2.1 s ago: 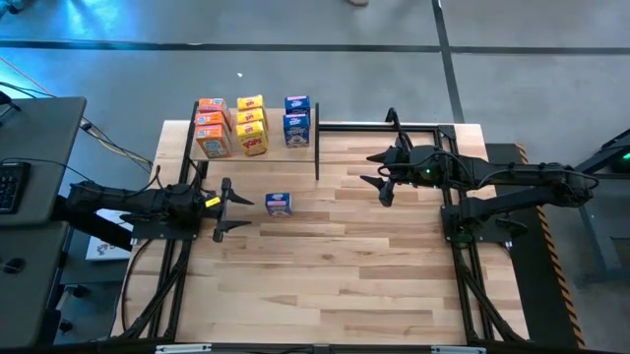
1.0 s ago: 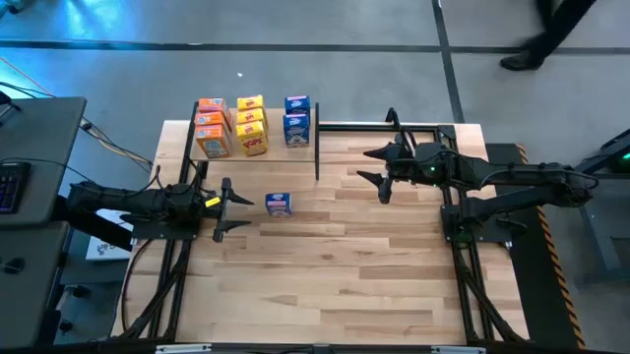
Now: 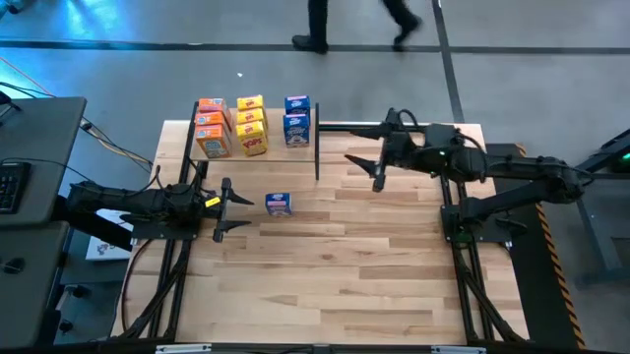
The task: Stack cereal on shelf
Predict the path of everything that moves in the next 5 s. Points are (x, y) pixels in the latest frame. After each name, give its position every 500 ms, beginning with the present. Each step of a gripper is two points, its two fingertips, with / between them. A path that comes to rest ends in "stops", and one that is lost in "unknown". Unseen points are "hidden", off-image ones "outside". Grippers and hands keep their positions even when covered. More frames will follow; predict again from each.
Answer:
blue cereal box: (279, 205) (279, 205) (279, 205) (279, 205) (279, 205) (279, 205) (279, 204) (280, 204) (283, 197) (292, 175) (298, 156)
robot's right gripper: (346, 154)/(351, 132) (313, 176)/(316, 157) (298, 192)/(300, 174) (288, 203)/(289, 185) (283, 208)/(283, 188) (282, 211)/(282, 190) (283, 210)/(284, 192) (283, 206)/(284, 195) (285, 202)/(285, 191) (298, 176)/(299, 165) (305, 157)/(305, 145)

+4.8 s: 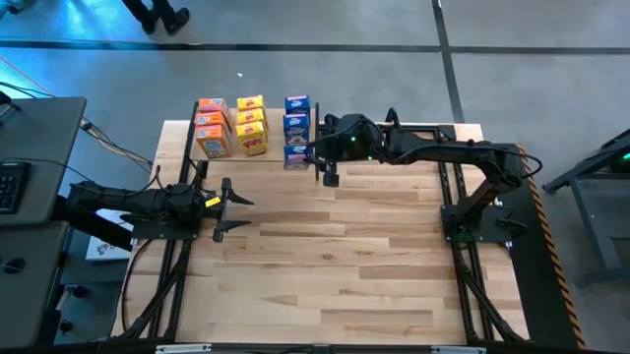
blue cereal box: (297, 157) (298, 153) (299, 149) (299, 147) (299, 145) (298, 143) stops
robot's right gripper: (304, 161)/(304, 149) (306, 151)/(307, 140) (305, 150)/(306, 138) (304, 148)/(305, 136) (304, 147)/(306, 134) (303, 146)/(305, 133) (303, 146)/(304, 133) (303, 146)/(305, 131) (303, 144)/(305, 128) (308, 139)/(311, 122) (316, 152)/(319, 137)

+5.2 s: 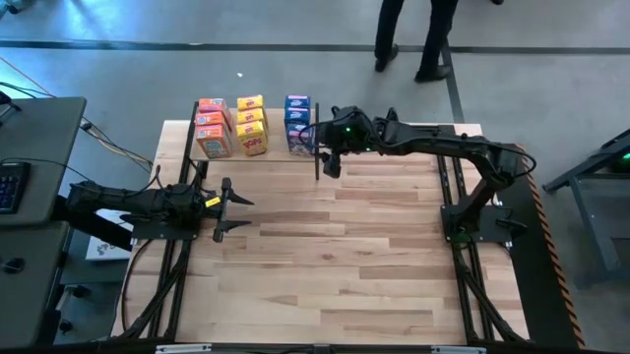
robot's right gripper: (313, 154)/(316, 139) (309, 154)/(312, 139) (315, 155)/(317, 140) (353, 164)/(355, 149) (378, 183)/(380, 169) (383, 197)/(385, 184) stops

